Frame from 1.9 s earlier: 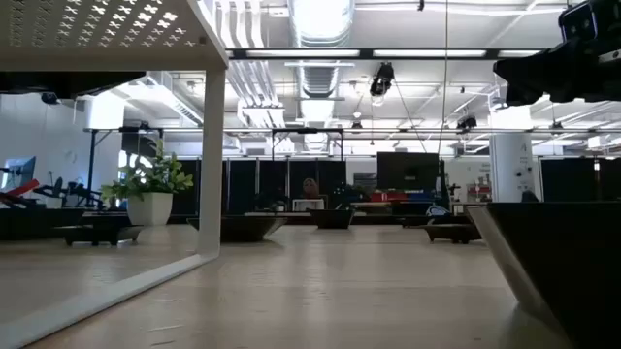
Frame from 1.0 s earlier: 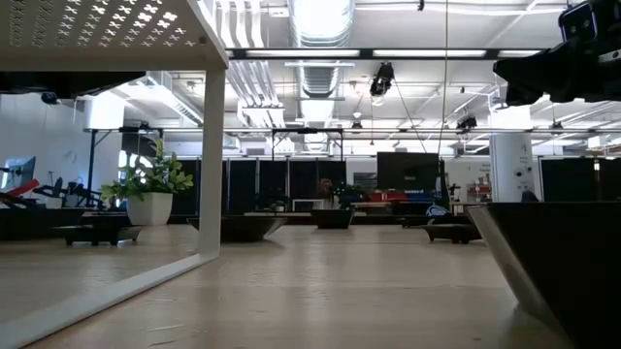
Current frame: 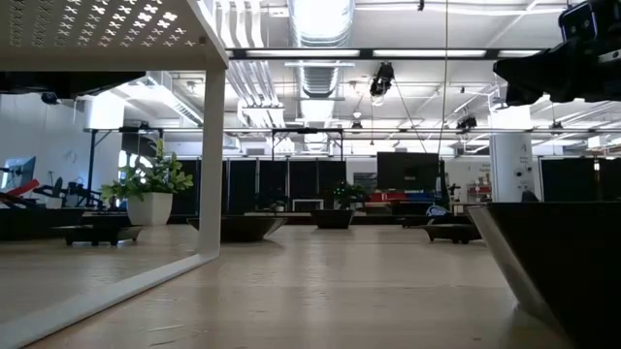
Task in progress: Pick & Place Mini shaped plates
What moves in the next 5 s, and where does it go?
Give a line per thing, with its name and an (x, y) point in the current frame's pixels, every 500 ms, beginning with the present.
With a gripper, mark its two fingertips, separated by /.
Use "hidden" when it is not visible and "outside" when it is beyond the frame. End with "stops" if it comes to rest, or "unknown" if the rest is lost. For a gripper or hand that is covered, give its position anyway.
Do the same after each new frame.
robot's left gripper: (145, 70)/(145, 70) (145, 70)/(145, 70) (145, 70)/(145, 70) (145, 70)/(145, 70) (145, 70)/(145, 70) (145, 70)/(145, 70) (147, 38)/(147, 38) (161, 23)/(161, 23) (163, 42)/(163, 42) (135, 95)/(135, 95) (125, 111)/(125, 111)
robot's right gripper: (495, 66)/(495, 66) (495, 66)/(495, 66) (495, 66)/(495, 66) (480, 62)/(480, 62) (485, 26)/(485, 26) (459, 40)/(459, 40) (438, 40)/(438, 40) stops

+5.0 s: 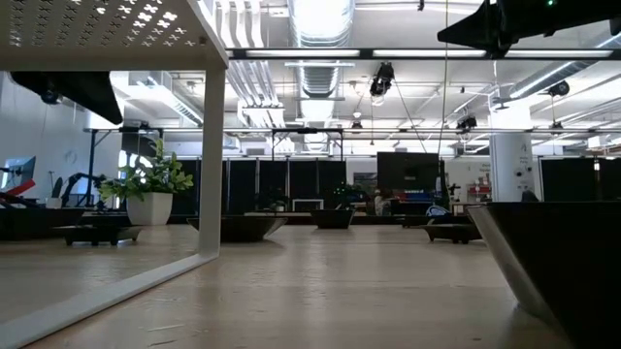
black angular mini plate: (29, 224) (29, 224) (29, 224) (29, 224) (29, 224) (29, 224) (29, 224) (29, 224) (28, 224) (31, 199) (37, 167)
robot's left gripper: (125, 111)/(125, 111) (128, 111)/(128, 111) (111, 129)/(111, 129) (93, 142)/(94, 142) (81, 162)/(90, 161) (72, 188)/(81, 189) (75, 199)/(84, 199) (71, 206)/(80, 207) (73, 207)/(73, 207) (84, 190)/(84, 190) (89, 145)/(89, 145)

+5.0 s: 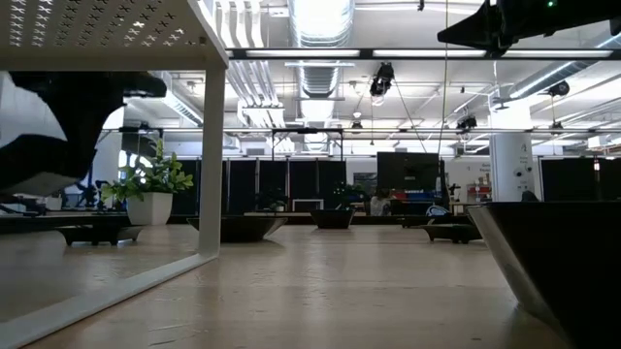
black angular mini plate: (37, 167) (82, 103) (123, 66) hidden hidden hidden hidden hidden hidden hidden hidden
robot's left gripper: (89, 145)/(89, 145) (123, 84)/(123, 84) (146, 34)/(146, 34) outside outside outside stops

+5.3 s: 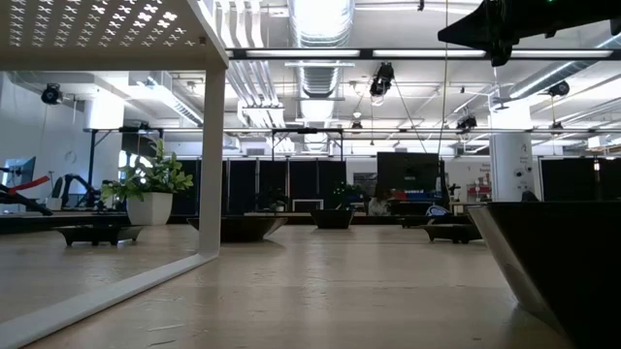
robot's left gripper: outside outside outside (110, 84)/(114, 84) (108, 127)/(113, 127) (104, 138)/(110, 138) (115, 161)/(122, 161) (86, 194)/(93, 194) (87, 203)/(94, 203) (85, 218)/(92, 218) (96, 207)/(104, 207)

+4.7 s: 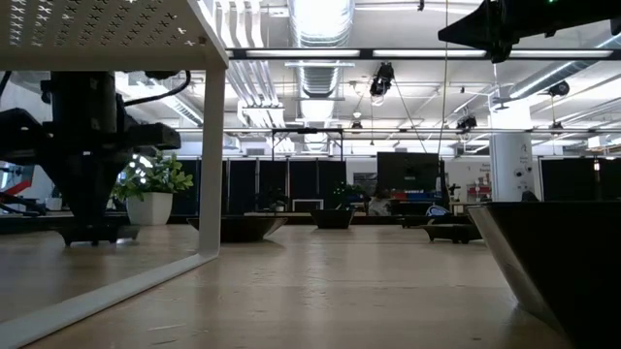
robot's left gripper: (94, 212)/(101, 211) (91, 208)/(98, 207) (90, 208)/(97, 208) (85, 208)/(93, 208) (81, 209)/(89, 208) (76, 208)/(92, 207) (95, 199)/(109, 198) (102, 186)/(115, 184) (81, 195)/(94, 195) (82, 216)/(96, 214) (82, 221)/(96, 219)

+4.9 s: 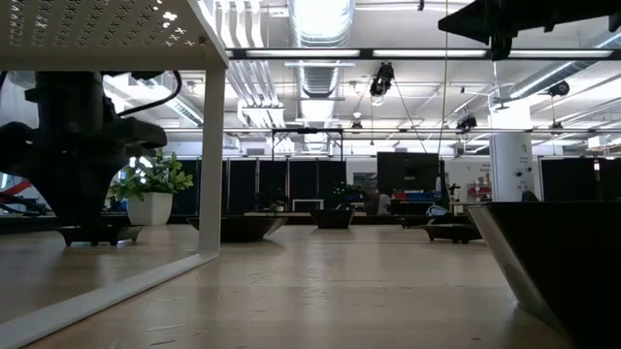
black footed mini plate: (97, 235) (96, 234) (125, 204) (154, 174) hidden hidden hidden hidden hidden hidden hidden
robot's left gripper: (83, 219)/(96, 217) (85, 226)/(90, 225) (112, 208)/(112, 208) (147, 156)/(147, 156) (154, 79)/(154, 79) (124, 3)/(124, 3) outside outside outside outside outside

